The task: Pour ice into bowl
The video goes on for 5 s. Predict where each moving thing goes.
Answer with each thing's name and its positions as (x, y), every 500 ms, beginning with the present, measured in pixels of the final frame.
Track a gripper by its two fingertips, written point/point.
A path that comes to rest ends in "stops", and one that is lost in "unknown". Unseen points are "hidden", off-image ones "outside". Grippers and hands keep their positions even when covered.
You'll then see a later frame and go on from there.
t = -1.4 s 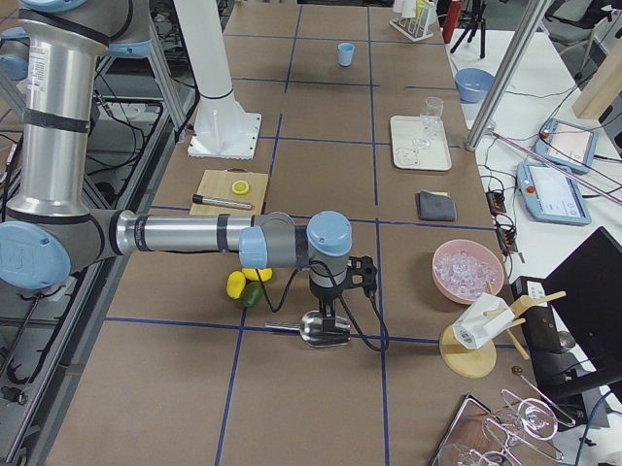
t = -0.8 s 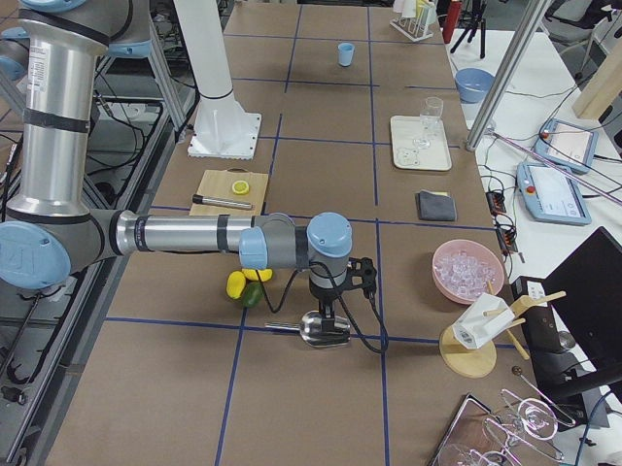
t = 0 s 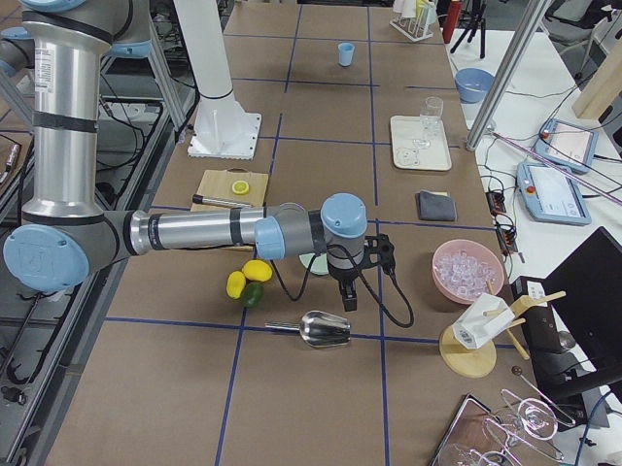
light green bowl: (321, 256) (321, 256) (321, 256) (321, 256) (321, 256) (321, 256) (325, 244) (332, 220) (339, 196) (337, 166) (336, 136)
robot's right gripper: (342, 273)/(348, 305) (345, 262)/(355, 292) (340, 246)/(350, 273) (328, 242)/(333, 268) (321, 252)/(326, 273) (319, 262)/(324, 281) (320, 272)/(321, 278) (328, 255)/(328, 256) (339, 212)/(339, 213) (339, 170)/(339, 171) (335, 145)/(335, 146)

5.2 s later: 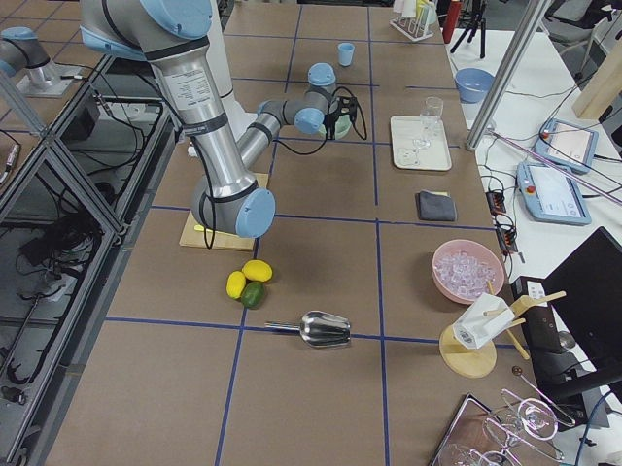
light green bowl: (335, 125) (335, 118) (335, 111) stops
robot's left gripper: outside outside outside outside outside outside outside outside outside (372, 13)/(368, 21) (353, 30)/(349, 38)
robot's right gripper: (333, 138)/(332, 139) (337, 122)/(336, 123) (334, 120)/(333, 121) (333, 120)/(333, 122) (349, 111)/(348, 123) (379, 126)/(381, 144) (397, 172)/(408, 192) (395, 230)/(411, 255) (384, 256)/(397, 284) (381, 259)/(394, 287) (380, 259)/(393, 288)

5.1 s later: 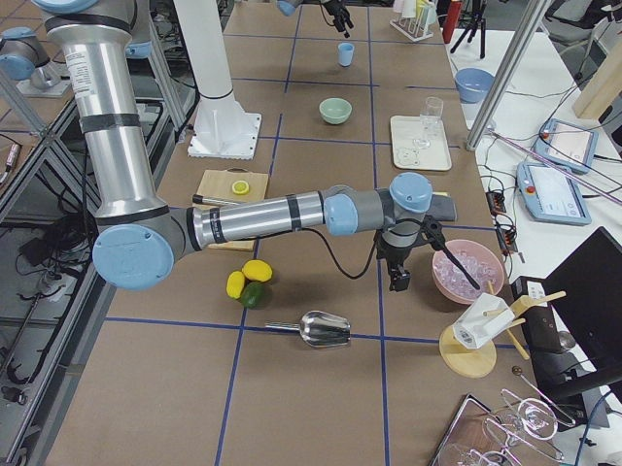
robot's left gripper: (351, 31)/(347, 39) (339, 41)/(336, 50) (336, 44)/(334, 54) (340, 50)/(338, 60) (342, 54)/(340, 64) (344, 57)/(342, 66) (349, 53)/(347, 62) stops

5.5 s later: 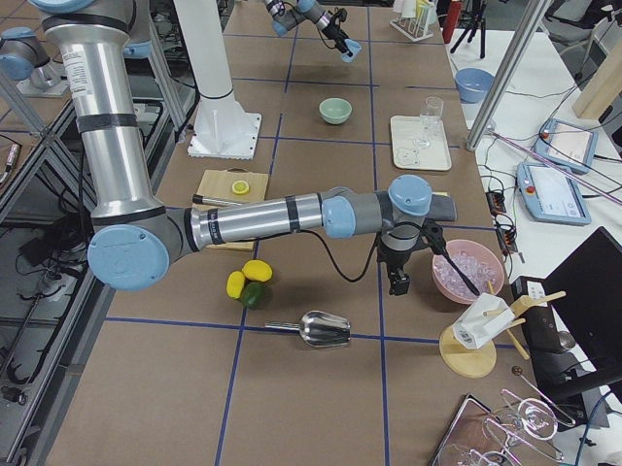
light blue cup: (351, 50) (358, 50) (368, 50) (369, 54) (369, 58) (368, 63) (360, 71) (353, 78) stops
robot's left gripper: (352, 52)/(350, 58) (356, 50)/(353, 57) (372, 50)/(365, 59) (382, 55)/(375, 65) (384, 54)/(376, 67) (374, 62)/(367, 76) (363, 69)/(356, 83) (358, 78)/(352, 91) (354, 82)/(349, 93) (355, 80)/(350, 89) (355, 78)/(352, 85)
robot's right gripper: (381, 263)/(393, 292) (381, 263)/(393, 292) (380, 264)/(392, 294) (378, 267)/(390, 297) (367, 284)/(375, 316) (351, 305)/(356, 339) stops

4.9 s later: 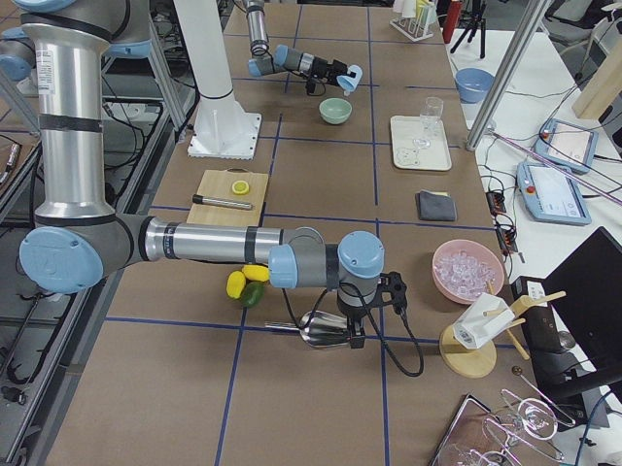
light blue cup: (350, 79) (350, 76) (349, 76) (349, 71) (349, 66) (348, 67) (347, 70) (352, 64) (359, 55) (359, 49) (356, 44)
robot's left gripper: (355, 79)/(352, 86) (355, 77)/(352, 83) (354, 77)/(351, 83) (354, 75)/(351, 81) (355, 63)/(352, 75) (355, 62)/(351, 77) (354, 68)/(348, 81) (357, 70)/(352, 80) (364, 57)/(360, 66) (359, 41)/(357, 49) (355, 41)/(354, 47)

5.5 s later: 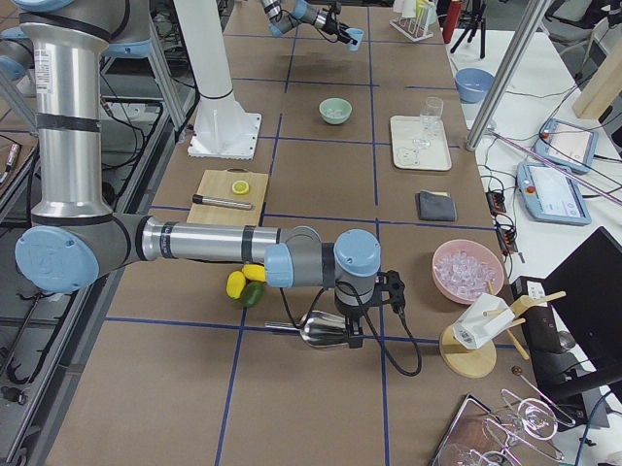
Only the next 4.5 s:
light blue cup: (354, 39) (349, 45) (346, 50) stops
robot's left gripper: (355, 39)/(355, 46) (351, 46)/(350, 52) (347, 50)/(347, 57) (345, 52)/(345, 59) (344, 51)/(342, 60) (345, 47)/(342, 57) (349, 40)/(345, 51) (359, 26)/(352, 38) (365, 8)/(357, 19) outside/(360, 4)
robot's right gripper: (348, 306)/(353, 341) (348, 306)/(353, 340) (349, 306)/(354, 340) (349, 306)/(354, 340) (350, 305)/(355, 339) (349, 305)/(354, 340) (349, 305)/(354, 340) (352, 299)/(357, 333) (355, 283)/(362, 317) (359, 266)/(366, 299)

